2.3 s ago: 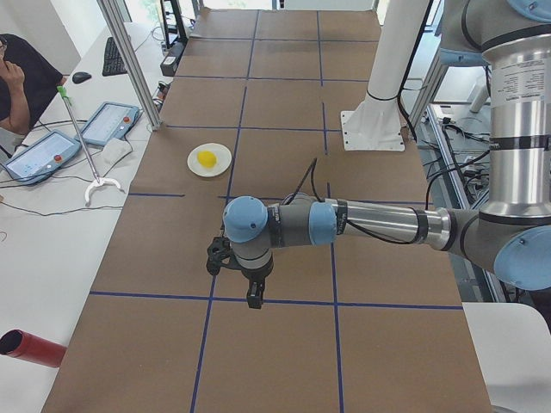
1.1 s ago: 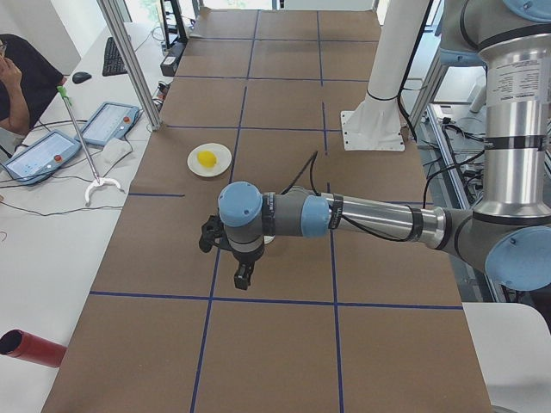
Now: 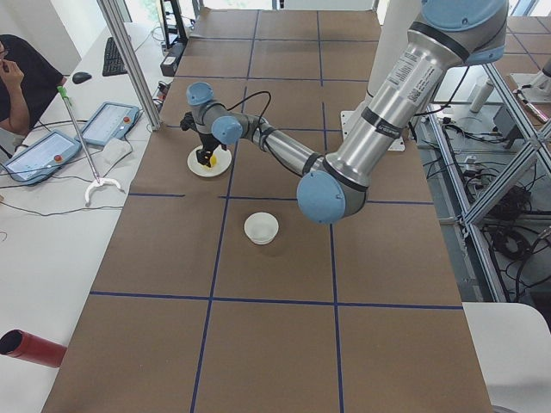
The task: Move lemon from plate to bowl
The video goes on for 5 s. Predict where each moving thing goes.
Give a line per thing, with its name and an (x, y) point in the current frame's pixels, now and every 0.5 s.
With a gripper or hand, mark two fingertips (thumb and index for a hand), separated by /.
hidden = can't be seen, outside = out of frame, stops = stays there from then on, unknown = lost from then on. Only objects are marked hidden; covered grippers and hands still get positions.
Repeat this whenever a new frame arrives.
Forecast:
yellow lemon: (207, 158) (207, 158) (207, 159) (208, 160) (208, 160) (208, 159) (221, 168) (243, 184) (264, 201) (267, 210) (267, 219)
person's hand: (3, 67)/(7, 52) (34, 75)/(38, 78) (44, 81)/(48, 85) (52, 86)/(56, 90) (58, 90)/(63, 95) stops
robot's left gripper: (210, 167)/(224, 152) (192, 162)/(206, 148) (199, 164)/(213, 151) (200, 167)/(214, 155) (203, 168)/(215, 155) (203, 167)/(213, 157) (206, 159)/(215, 150) (226, 168)/(235, 158) (255, 204)/(264, 193) (260, 221)/(270, 209) (260, 229)/(269, 217)

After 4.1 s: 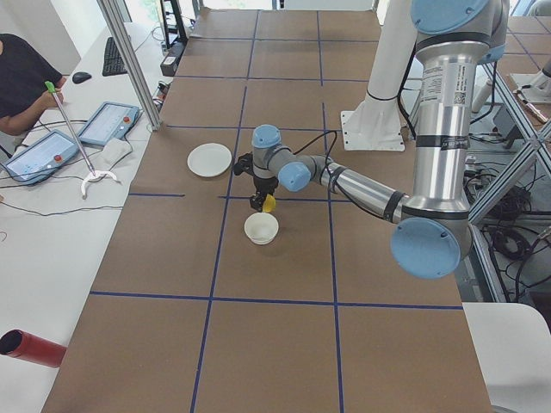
yellow lemon: (268, 203) (267, 212) (267, 220) (267, 227) (266, 228) (266, 230) hidden hidden hidden hidden hidden
robot's left gripper: (258, 208)/(267, 197) (260, 222)/(270, 211) (260, 230)/(269, 218) (259, 235)/(269, 223) (257, 236)/(270, 219) (254, 232)/(268, 215) (250, 265)/(263, 242) (255, 299)/(264, 269) (265, 298)/(271, 266) (271, 300)/(275, 268) (274, 305)/(278, 272)

